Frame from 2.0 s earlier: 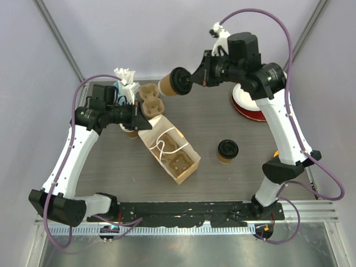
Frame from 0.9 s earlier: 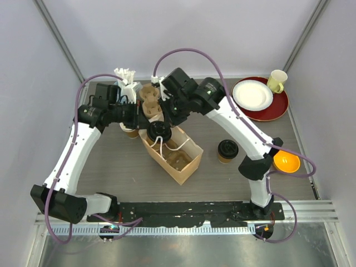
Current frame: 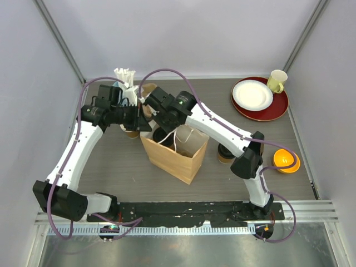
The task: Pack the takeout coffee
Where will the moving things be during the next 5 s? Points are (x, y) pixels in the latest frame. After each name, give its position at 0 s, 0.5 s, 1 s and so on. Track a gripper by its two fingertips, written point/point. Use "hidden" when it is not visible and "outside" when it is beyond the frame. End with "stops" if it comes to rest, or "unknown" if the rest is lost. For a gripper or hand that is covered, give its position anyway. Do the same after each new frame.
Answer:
brown coffee cup with black lid: (162, 138) (162, 138) (165, 142) (165, 147) (164, 146) (162, 151) (162, 155) (164, 153) (164, 152) hidden (171, 156)
brown paper bag: (175, 150) (174, 149) (172, 150) (168, 151) (166, 149) (162, 150) (160, 150) (160, 146) (161, 146) (164, 147) (169, 151)
cardboard cup carrier: (176, 153) hidden hidden (171, 152) (168, 151) (164, 150) (160, 149) (159, 146) (161, 146) (164, 147) (167, 150)
robot's left gripper: (152, 129)/(152, 129) (150, 131)/(150, 131) (150, 125)/(150, 125) (147, 123)/(147, 123) (147, 121)/(148, 121) (148, 122)/(149, 122) (145, 116)/(145, 116) (145, 113)/(145, 113) (145, 112)/(145, 112) (147, 113)/(147, 113) (150, 121)/(151, 121)
robot's right gripper: (168, 131)/(169, 131) (166, 132)/(167, 132) (167, 141)/(168, 140) (166, 140)/(166, 139) (166, 140)/(166, 140) (166, 144)/(167, 143) (168, 148)/(169, 148) (170, 148)/(170, 148) (169, 150)/(174, 146) (167, 151)/(174, 144) (157, 141)/(173, 129)

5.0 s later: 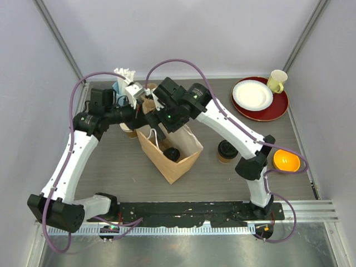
brown coffee cup with black lid: (171, 156) (190, 121) (188, 137) (179, 135) (181, 138) (182, 139) (184, 139) hidden hidden hidden hidden
brown paper bag: (170, 151) (184, 122) (182, 129) (176, 132) stops
cardboard cup carrier: (167, 151) hidden (182, 135) (175, 135) hidden hidden hidden hidden hidden hidden hidden
robot's right gripper: (157, 140)/(173, 128) (163, 103)/(179, 100) (167, 107)/(181, 108) (158, 132)/(172, 130) (156, 134)/(171, 130) (161, 129)/(176, 126) (161, 131)/(174, 131) (165, 122)/(180, 123) (205, 84)/(221, 94) (232, 122)/(242, 132) (234, 148)/(239, 156)

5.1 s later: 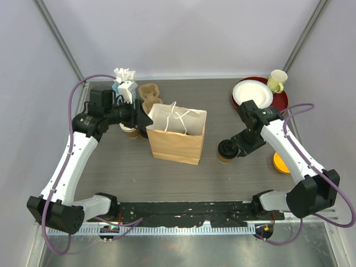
brown coffee cup with black lid: (228, 151) (228, 151) (228, 151) (227, 150) (226, 145) (219, 102) (190, 84) (158, 102) (164, 109) (165, 117) (167, 124)
robot's left gripper: (146, 119)/(152, 121) (146, 120)/(152, 122) (147, 122)/(153, 124) (147, 123)/(153, 124) (147, 123)/(153, 124) (146, 119)/(153, 120) (141, 121)/(148, 120) (141, 121)/(148, 120) (146, 120)/(152, 120) (154, 119)/(154, 119) (155, 119)/(155, 119)
robot's right gripper: (234, 149)/(239, 156) (232, 149)/(236, 156) (231, 149)/(235, 155) (232, 150)/(234, 153) (233, 150)/(233, 150) (233, 106)/(233, 106) (196, 83)/(197, 83) (175, 103)/(176, 103) (177, 109)/(178, 109) (177, 115)/(178, 115) (176, 122)/(177, 122)

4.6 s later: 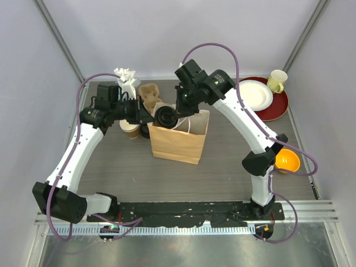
brown coffee cup with black lid: (165, 118) (168, 125) (169, 129) hidden hidden hidden hidden hidden hidden hidden hidden
robot's left gripper: (154, 119)/(154, 119) (155, 119)/(156, 119) (156, 120)/(156, 120) (157, 120)/(157, 120) (156, 121)/(156, 121) (156, 123)/(156, 123) (155, 123)/(155, 123) (150, 121)/(158, 122) (128, 87)/(144, 89) (85, 84)/(99, 78) (102, 86)/(112, 82)
robot's right gripper: (176, 117)/(176, 117) (177, 124)/(177, 124) (177, 129)/(178, 129) (174, 129)/(177, 128) (166, 124)/(180, 124) (164, 116)/(184, 117) (169, 107)/(189, 109) (176, 88)/(194, 91) (184, 66)/(199, 72) (186, 59)/(198, 66) (191, 62)/(202, 71)

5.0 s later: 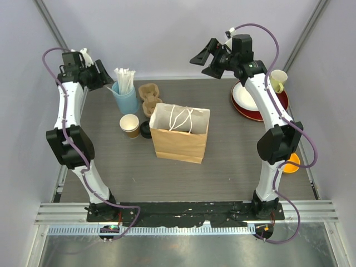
white wrapped straw: (118, 96) (118, 96) (118, 96) (118, 96) (117, 94) (112, 81) (124, 77) (138, 83) (146, 93) (148, 95) (152, 101)
robot's left gripper: (103, 85)/(113, 81) (103, 90)/(110, 87) (106, 90)/(111, 88) (109, 86)/(112, 85) (111, 85)/(111, 85) (102, 68)/(102, 68) (107, 59)/(107, 59) (122, 68)/(122, 68) (126, 70)/(127, 70) (115, 65)/(130, 68) (108, 65)/(126, 67)
robot's right gripper: (191, 62)/(202, 71) (192, 67)/(204, 76) (193, 71)/(205, 79) (193, 73)/(205, 82) (192, 72)/(204, 81) (189, 48)/(199, 58) (153, 54)/(167, 47) (133, 82)/(144, 65) (133, 84)/(133, 84) (146, 89)/(146, 88) (145, 87)/(145, 87)

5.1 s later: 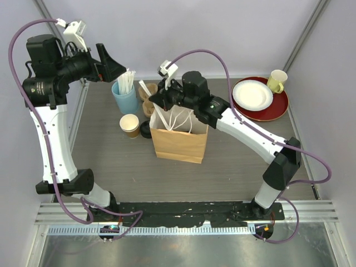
white wrapped straw: (155, 106) (165, 115) (166, 123) stops
white wrapped straw: (125, 87) (125, 87) (125, 87) (125, 87) (125, 87) (125, 87) (127, 87) (127, 85) (124, 80) (121, 60) (141, 78)
robot's left gripper: (107, 66)/(125, 68) (107, 67)/(125, 69) (106, 71)/(124, 72) (112, 75)/(120, 75) (121, 81)/(127, 81) (125, 82)/(130, 82) (129, 79)/(129, 79) (125, 76)/(126, 76) (124, 74)/(124, 74) (102, 42)/(103, 42) (140, 68)/(140, 68)
robot's right gripper: (150, 98)/(150, 97) (161, 111)/(161, 111) (161, 115)/(169, 105) (161, 83)/(172, 75) (169, 80)/(180, 75) (174, 77)/(185, 73) (173, 78)/(183, 75) (172, 79)/(182, 75) (172, 78)/(182, 75) (171, 76)/(182, 72) (177, 76)/(188, 72)

